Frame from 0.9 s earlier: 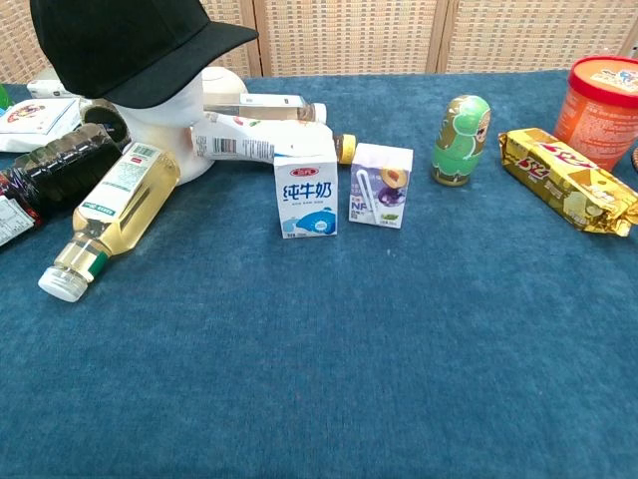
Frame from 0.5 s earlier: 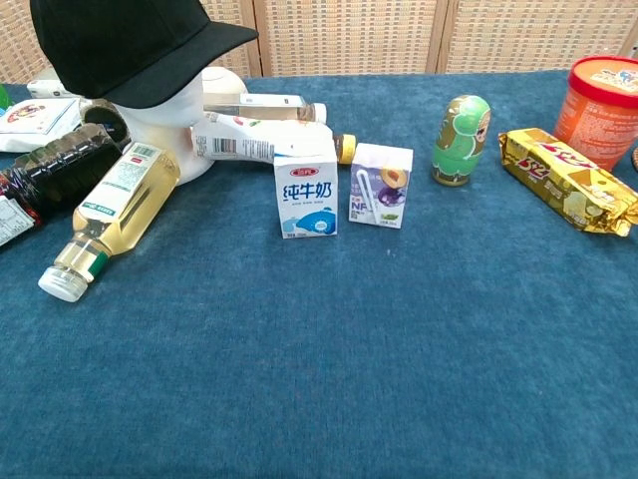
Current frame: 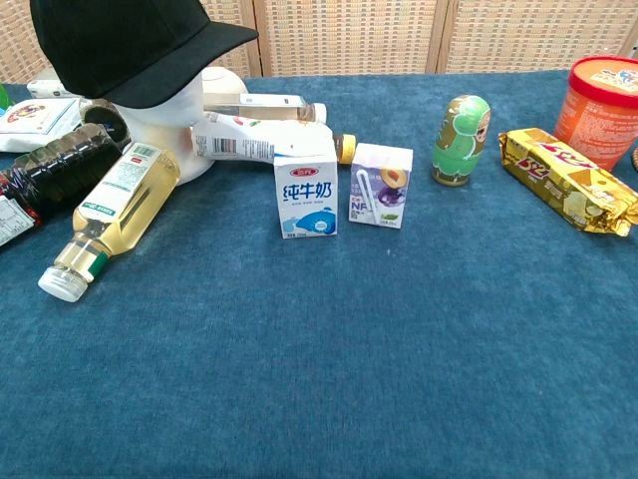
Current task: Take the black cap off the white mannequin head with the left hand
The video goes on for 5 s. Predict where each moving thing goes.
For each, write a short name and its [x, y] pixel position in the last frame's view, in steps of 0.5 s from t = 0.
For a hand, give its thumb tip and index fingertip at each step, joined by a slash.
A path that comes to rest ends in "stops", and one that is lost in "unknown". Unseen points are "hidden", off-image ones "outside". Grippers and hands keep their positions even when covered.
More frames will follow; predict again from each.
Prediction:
black baseball cap: [130, 44] [130, 44] [130, 44] [134, 42] [138, 41] [135, 39] [132, 27] [130, 13] [126, 4] [101, 0] hidden
left robot hand: outside [92, 129]/[40, 0] [167, 112]/[143, 0] [197, 118]/[184, 0] [206, 106]/[187, 10] [205, 89]/[187, 22] [197, 54]/[191, 15] [180, 21]/[180, 2] [163, 3]/[167, 0] outside outside

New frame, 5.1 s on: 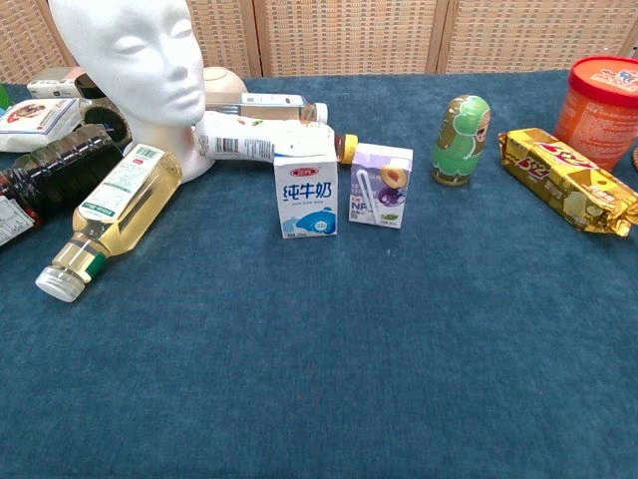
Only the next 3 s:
black baseball cap: hidden hidden [214, 5] [309, 35] [311, 46] [305, 96] [286, 153]
left robot hand: outside outside outside outside outside [281, 44]/[277, 14] [254, 92]/[251, 35]

